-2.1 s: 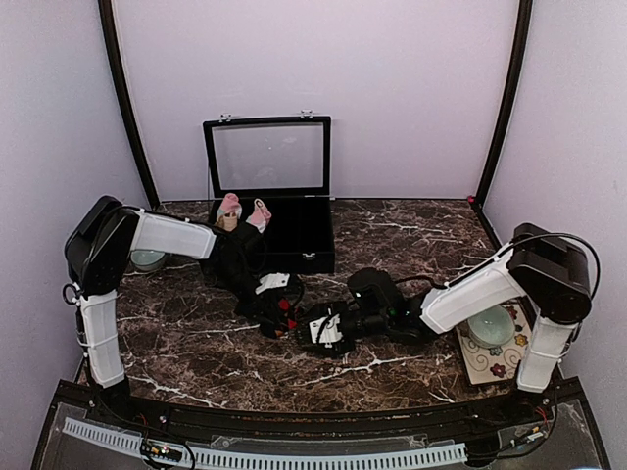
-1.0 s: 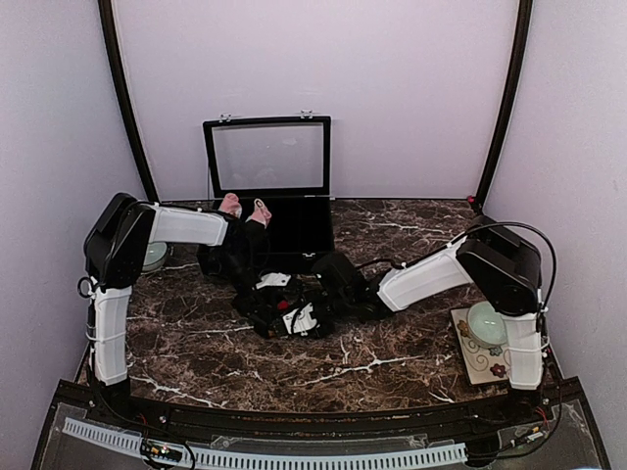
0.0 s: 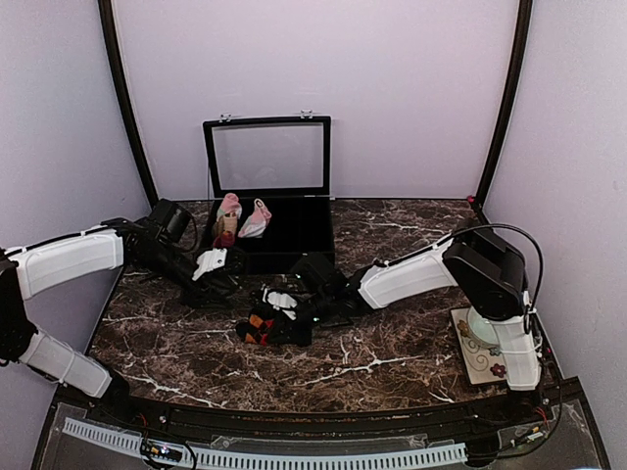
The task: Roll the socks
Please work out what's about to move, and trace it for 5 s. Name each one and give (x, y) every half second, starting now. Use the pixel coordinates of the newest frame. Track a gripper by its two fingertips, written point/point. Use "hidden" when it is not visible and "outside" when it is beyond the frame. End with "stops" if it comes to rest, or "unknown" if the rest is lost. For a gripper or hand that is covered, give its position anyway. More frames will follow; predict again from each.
left gripper: (224, 304)/(238, 288) (241, 345)/(264, 321) (253, 339)/(274, 323) (258, 332)/(272, 324) (259, 328)/(271, 320) (259, 325)/(269, 318) (260, 324)/(268, 317) (260, 324)/(268, 317) (260, 324)/(268, 317) (259, 323)/(268, 316) (249, 321)/(263, 314)
right gripper: (268, 339)/(265, 322) (269, 338)/(265, 326) (270, 337)/(266, 326) (274, 335)/(271, 324) (293, 339)/(290, 330) (326, 336)/(318, 322) (326, 334)/(318, 318) (281, 348)/(278, 328) (269, 345)/(268, 327) (274, 336)/(272, 319) (270, 331)/(268, 315)

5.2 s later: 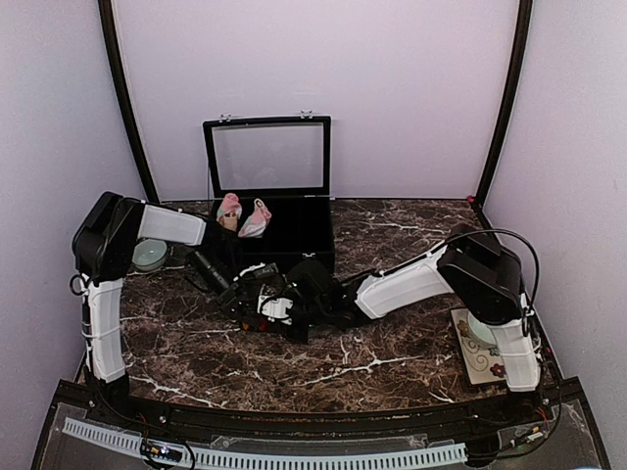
black, red and orange argyle sock roll: (261, 321) (256, 321) (255, 323) (255, 329) (257, 327) (259, 317) (252, 295) (245, 294) (240, 291) (237, 287) (233, 286)
left gripper: (245, 320)/(261, 312) (224, 310)/(239, 299) (214, 318)/(229, 306) (246, 343)/(268, 321) (266, 340)/(277, 326) (258, 323)/(272, 309) (248, 291)/(257, 279) (242, 290)/(249, 279) (235, 289)/(243, 277) (230, 287)/(239, 274) (223, 290)/(236, 270)
right gripper: (267, 329)/(265, 314) (265, 330)/(263, 315) (264, 334)/(263, 319) (268, 337)/(263, 326) (273, 336)/(268, 325) (280, 332)/(275, 318) (309, 292)/(297, 270) (261, 279)/(267, 249) (248, 278)/(254, 255) (246, 274)/(248, 259) (243, 274)/(242, 262)

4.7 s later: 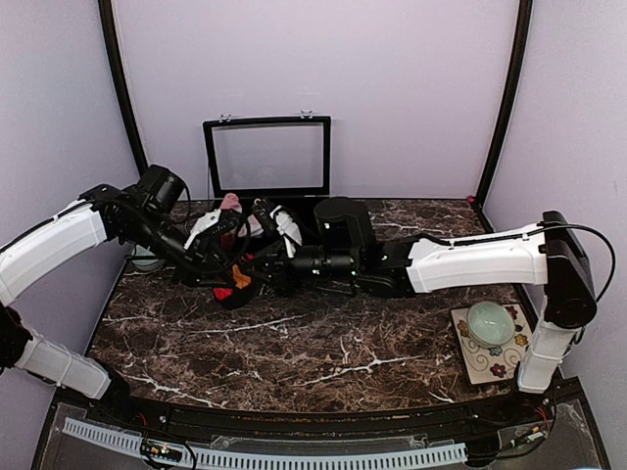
black, red and orange argyle sock roll: (236, 286) (238, 289) (252, 294) (237, 278) (232, 272) (229, 269) (229, 283) (232, 254) (248, 243) (249, 246) hidden
left gripper: (227, 287)/(237, 272) (226, 289)/(238, 270) (232, 288)/(242, 268) (225, 296)/(241, 267) (224, 289)/(240, 262) (225, 283)/(238, 259) (225, 289)/(236, 275) (210, 271)/(218, 259) (189, 272)/(196, 266) (190, 281)/(196, 275) (190, 281)/(195, 275)
right gripper: (246, 273)/(246, 261) (248, 279)/(247, 266) (262, 290)/(259, 276) (249, 279)/(246, 265) (240, 276)/(239, 260) (234, 274)/(234, 259) (240, 285)/(238, 275) (236, 254)/(236, 243) (249, 250)/(246, 239) (250, 253)/(247, 243) (249, 255)/(246, 245)

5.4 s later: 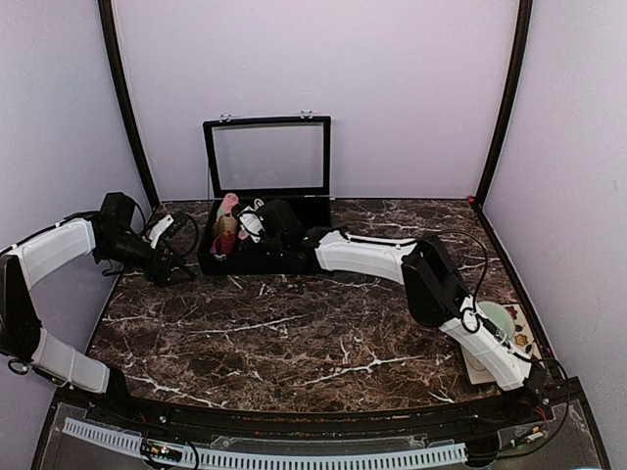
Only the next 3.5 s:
left gripper: (189, 281)/(195, 275) (189, 282)/(195, 276) (189, 283)/(195, 277) (189, 283)/(195, 277) (185, 277)/(192, 269) (185, 279)/(193, 269) (184, 291)/(193, 275) (177, 296)/(186, 274)
right gripper: (248, 257)/(245, 248) (250, 252)/(247, 243) (254, 246)/(249, 237) (253, 248)/(247, 240) (296, 238)/(285, 219) (382, 252)/(370, 229) (478, 282)/(470, 265) (484, 285)/(477, 269)

